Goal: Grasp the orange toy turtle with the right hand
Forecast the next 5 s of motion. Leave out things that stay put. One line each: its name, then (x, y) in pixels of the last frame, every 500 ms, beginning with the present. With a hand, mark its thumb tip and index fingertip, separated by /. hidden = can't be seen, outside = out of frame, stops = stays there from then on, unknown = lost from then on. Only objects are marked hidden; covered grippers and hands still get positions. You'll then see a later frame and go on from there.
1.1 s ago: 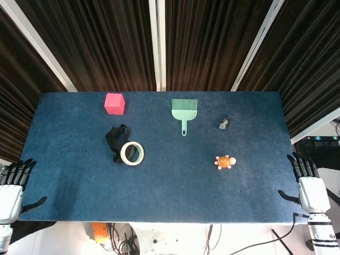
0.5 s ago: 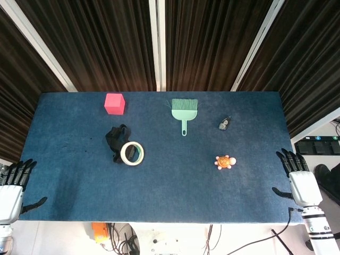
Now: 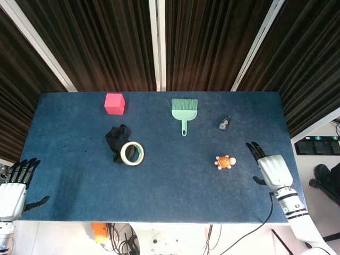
right robot hand: (253, 177)/(246, 143) (235, 174)/(226, 149) (227, 168)/(220, 150) (224, 166)/(219, 152) (222, 166)/(217, 153) (224, 168)/(219, 153) (225, 168)/(219, 153) (225, 168)/(220, 154) (227, 168)/(220, 152) (230, 170)/(219, 144) (230, 168)/(221, 145)

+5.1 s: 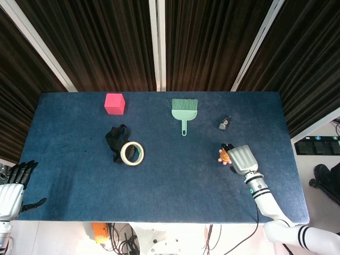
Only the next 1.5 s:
right robot hand: (231, 167)/(222, 145) (229, 164)/(223, 148) (229, 164)/(223, 147) (238, 170)/(228, 142)

